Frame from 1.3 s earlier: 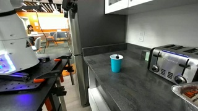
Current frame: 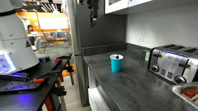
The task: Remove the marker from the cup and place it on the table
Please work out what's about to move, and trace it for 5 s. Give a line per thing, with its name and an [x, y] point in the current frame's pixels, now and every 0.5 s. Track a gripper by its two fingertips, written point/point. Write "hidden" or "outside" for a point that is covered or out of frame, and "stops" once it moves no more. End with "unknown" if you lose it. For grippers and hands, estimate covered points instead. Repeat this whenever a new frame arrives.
white marker with black cap: [116, 63] [116, 63] [116, 63] [116, 63] [116, 63] [116, 63] [116, 63] [116, 63] [117, 63] [116, 62] [112, 53]
gripper: [95, 25]/[92, 27] [109, 37]/[101, 37] [110, 38]/[102, 38] [115, 45]/[107, 44] [115, 50]/[111, 50] [120, 55]/[113, 54] [120, 57]/[116, 57] [119, 61]/[115, 60] [118, 62]/[116, 61] [117, 60]/[114, 59] [113, 52]/[111, 51]

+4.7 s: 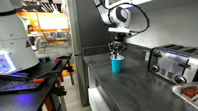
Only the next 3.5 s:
white marker with black cap: [115, 60] [110, 50] [111, 43] [117, 51] [122, 64] [130, 71] [134, 79] [132, 85]
gripper: [116, 58]/[113, 58] [112, 48]/[109, 48] [113, 38]/[110, 38] [117, 50]/[114, 50] [122, 63]/[120, 62] [129, 71]/[128, 69] [135, 75]/[134, 73] [133, 76]/[129, 71]

